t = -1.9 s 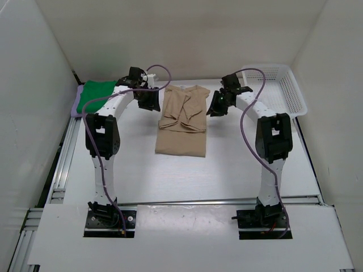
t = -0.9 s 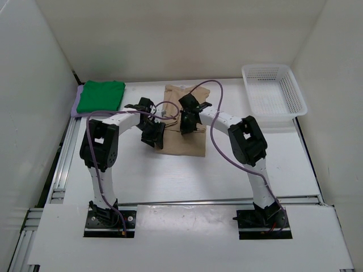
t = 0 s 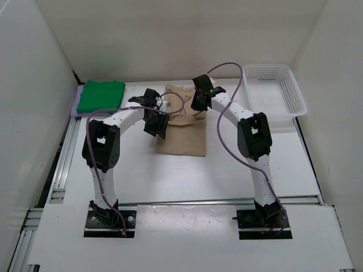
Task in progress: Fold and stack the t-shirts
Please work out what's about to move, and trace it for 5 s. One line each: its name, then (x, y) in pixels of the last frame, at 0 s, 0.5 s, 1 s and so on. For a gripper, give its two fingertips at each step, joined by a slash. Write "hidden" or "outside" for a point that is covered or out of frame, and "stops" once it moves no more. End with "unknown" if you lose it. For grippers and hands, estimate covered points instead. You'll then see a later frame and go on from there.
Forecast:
tan t-shirt: (183, 121) (183, 121) (183, 121) (183, 121) (185, 120) (184, 120) (180, 129) (174, 145) (169, 150) (170, 147) (170, 144)
robot's left gripper: (156, 136)/(165, 138) (163, 130)/(171, 132) (159, 120)/(170, 122) (149, 127)/(162, 129) (152, 150)/(163, 150) (159, 149)/(159, 149) (154, 161)/(154, 161) (139, 171)/(139, 171) (141, 150)/(141, 150) (145, 132)/(145, 132) (144, 131)/(149, 130)
robot's right gripper: (194, 109)/(194, 109) (190, 134)/(190, 134) (189, 117)/(189, 117) (195, 119)/(204, 124) (197, 150)/(207, 156) (201, 155)/(201, 155) (204, 161)/(204, 161) (200, 181)/(200, 181) (196, 147)/(196, 147) (196, 132)/(196, 132) (194, 125)/(198, 126)

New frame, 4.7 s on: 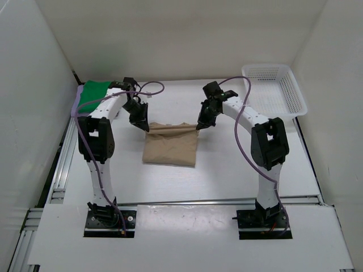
tan t-shirt: (171, 145) (170, 144) (169, 142) (165, 138) (162, 135) (164, 135) (162, 133) (153, 117) (138, 102) (123, 94) (107, 89)
robot's left gripper: (148, 131)/(148, 131) (132, 123)/(146, 121) (156, 129)/(156, 129) (146, 124)/(159, 124) (131, 118)/(145, 116) (134, 137)/(146, 134) (146, 138)/(146, 138) (135, 113)/(135, 113) (122, 89)/(122, 89) (103, 86)/(103, 86) (84, 84)/(86, 84)
robot's right gripper: (198, 129)/(198, 129) (197, 119)/(202, 121) (181, 129)/(181, 129) (188, 119)/(188, 119) (188, 116)/(195, 120) (178, 133)/(185, 136) (180, 137)/(186, 140) (197, 133)/(203, 137) (200, 137)/(207, 141) (202, 140)/(209, 143) (202, 140)/(210, 143)

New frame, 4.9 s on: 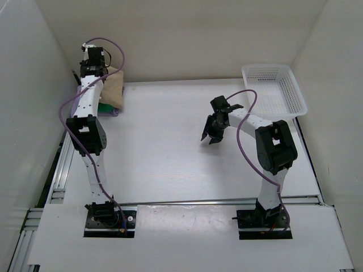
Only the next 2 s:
tan t-shirt: (108, 87) (103, 94) stops
robot's left gripper: (87, 81)/(87, 81) (66, 97)/(77, 95) (76, 107)/(97, 104) (83, 183)/(104, 179) (79, 196)/(100, 191)
robot's right gripper: (202, 140)/(209, 143) (203, 138)/(210, 140) (212, 139)/(223, 142) (226, 170)/(243, 178) (227, 181)/(243, 191)

